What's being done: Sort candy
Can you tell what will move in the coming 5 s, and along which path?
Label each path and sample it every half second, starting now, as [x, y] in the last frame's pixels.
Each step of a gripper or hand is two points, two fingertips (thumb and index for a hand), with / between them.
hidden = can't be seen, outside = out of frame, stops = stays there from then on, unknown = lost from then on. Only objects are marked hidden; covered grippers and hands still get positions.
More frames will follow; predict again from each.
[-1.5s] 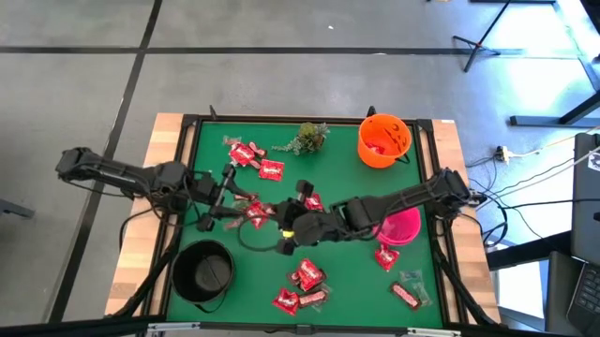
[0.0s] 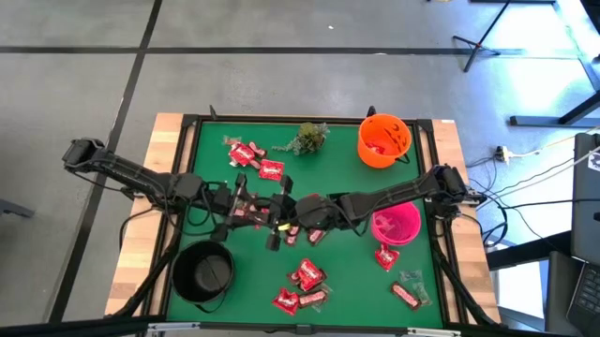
brown chocolate bar: [252, 213] [250, 212] [247, 212] [228, 221] [209, 260] [219, 271] stops
robot's left gripper: [265, 209]/[260, 224] [265, 210]/[262, 218] [260, 211]/[259, 213] [226, 229]/[225, 230] [202, 261]/[202, 262] [199, 259]/[194, 268] [224, 242]/[220, 253] [261, 242]/[255, 253] [274, 224]/[269, 235] [275, 212]/[270, 222] [257, 198]/[253, 209]
robot's right gripper: [247, 209]/[248, 205] [248, 211]/[249, 207] [250, 219]/[253, 205] [277, 245]/[280, 226] [294, 250]/[300, 233] [296, 247]/[301, 231] [335, 280]/[337, 263] [380, 293]/[385, 279] [377, 294]/[382, 280] [369, 290]/[375, 277] [376, 287]/[383, 275]

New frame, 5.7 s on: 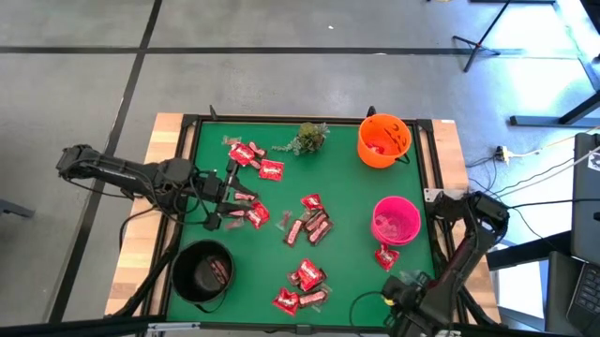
brown chocolate bar: hidden hidden hidden hidden [383, 285] [373, 272] [357, 250] [325, 240] [291, 233] [278, 226] [280, 220]
robot's left gripper: [258, 197]/[254, 208] [257, 196]/[254, 207] [252, 184]/[249, 195] [256, 185]/[253, 196] [258, 191]/[254, 201] [260, 198]/[256, 208] [270, 202]/[267, 212] [270, 202]/[267, 212] [267, 205]/[263, 215] [253, 202]/[248, 212] [261, 201]/[257, 211]
robot's right gripper: [403, 310]/[411, 299] [403, 302]/[412, 293] [402, 304]/[411, 296] [404, 303]/[410, 298] [391, 297]/[394, 294] [367, 276]/[369, 273] [351, 253]/[353, 251] [327, 244]/[329, 242] [286, 243]/[287, 240] [278, 225]/[279, 222] [276, 221]/[277, 218]

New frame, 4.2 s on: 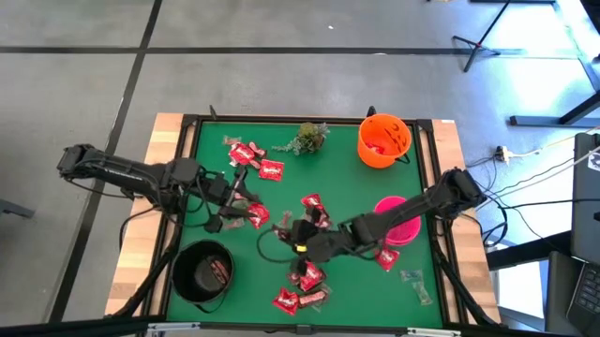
brown chocolate bar: [277, 230] [279, 224] [281, 217] [283, 214] [283, 213] [283, 213] [283, 212] [283, 211] [280, 208] [262, 201] [244, 202]
robot's left gripper: [261, 205]/[256, 215] [256, 201]/[252, 211] [262, 202]/[258, 212] [268, 202]/[264, 212] [275, 202]/[270, 214] [284, 205]/[279, 217] [288, 206]/[282, 217] [289, 205]/[286, 212] [288, 208]/[287, 209] [273, 203]/[272, 204] [244, 200]/[244, 201]
robot's right gripper: [280, 237]/[281, 234] [276, 219]/[277, 216] [278, 221]/[279, 218] [281, 220]/[282, 217] [282, 219]/[282, 216] [280, 218]/[281, 215] [280, 218]/[281, 215] [279, 216]/[280, 213] [279, 218]/[280, 213] [287, 232]/[289, 218] [300, 239]/[303, 224]

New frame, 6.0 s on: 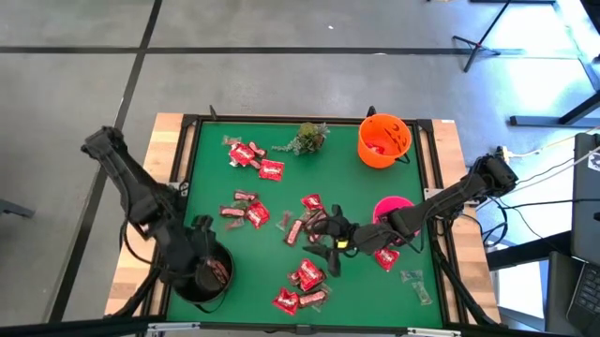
clear-wrapped candy: [421, 293] [421, 293] [421, 293] hidden hidden hidden hidden hidden hidden [384, 243] [382, 224]
passerby's hand: outside outside outside outside outside outside [277, 13]/[271, 18] [337, 49]/[332, 54] [426, 83]/[420, 88] [481, 101]/[475, 107] outside
robot's left gripper: [208, 261]/[206, 266] [207, 256]/[201, 267] [235, 228]/[229, 240] [259, 217]/[252, 229] [269, 207]/[264, 219] [269, 209]/[262, 222] [269, 210]/[262, 222] [269, 210]/[262, 222] [267, 222]/[259, 234] [268, 230]/[260, 242] [269, 228]/[262, 240]
robot's right gripper: [303, 248]/[304, 233] [317, 261]/[316, 245] [343, 260]/[345, 245] [373, 288]/[379, 276] [412, 300]/[425, 292] [415, 301]/[428, 295] [413, 301]/[425, 295] [413, 308]/[415, 307] [380, 295]/[381, 295] [384, 247]/[385, 246] [402, 214]/[403, 214]

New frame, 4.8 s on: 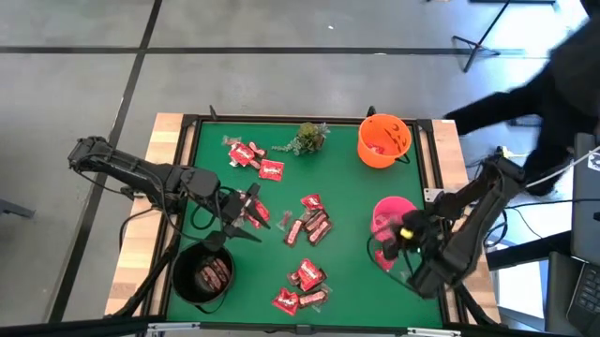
clear-wrapped candy: [411, 276] [411, 276] hidden hidden hidden hidden hidden hidden hidden [385, 222] [387, 223]
robot's left gripper: [269, 229]/[261, 241] [269, 228]/[262, 240] [269, 228]/[262, 240] [269, 229]/[261, 240] [271, 230]/[263, 241] [275, 239]/[268, 250] stops
robot's right gripper: [392, 226]/[393, 226] [398, 212]/[403, 210] [384, 238]/[391, 231] [399, 281]/[404, 273] [410, 291]/[416, 281] [409, 288]/[419, 274] [410, 287]/[417, 278] [411, 290]/[411, 289] [391, 257]/[391, 257] [393, 214]/[393, 214] [398, 224]/[401, 222]

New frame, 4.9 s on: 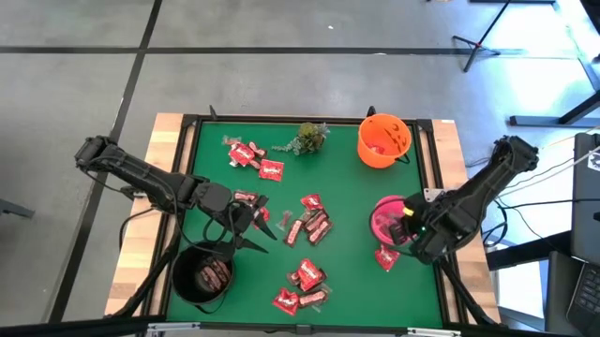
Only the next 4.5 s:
red Skittles packet: [386, 256] [386, 256] [386, 256] hidden [386, 257] hidden [361, 286] stops
robot's left gripper: [275, 241]/[268, 252] [278, 234]/[272, 246] [281, 228]/[275, 239] [281, 228]/[275, 240] [281, 229]/[275, 241] [280, 230]/[274, 242] [277, 237]/[270, 248] stops
robot's right gripper: [397, 222]/[399, 221] [394, 229]/[402, 223] [369, 256]/[375, 246] [380, 271]/[388, 263] [381, 272]/[390, 265] [375, 288]/[375, 287] [367, 280]/[368, 279] [359, 277]/[366, 272] [363, 283]/[372, 277] [369, 285]/[376, 278]

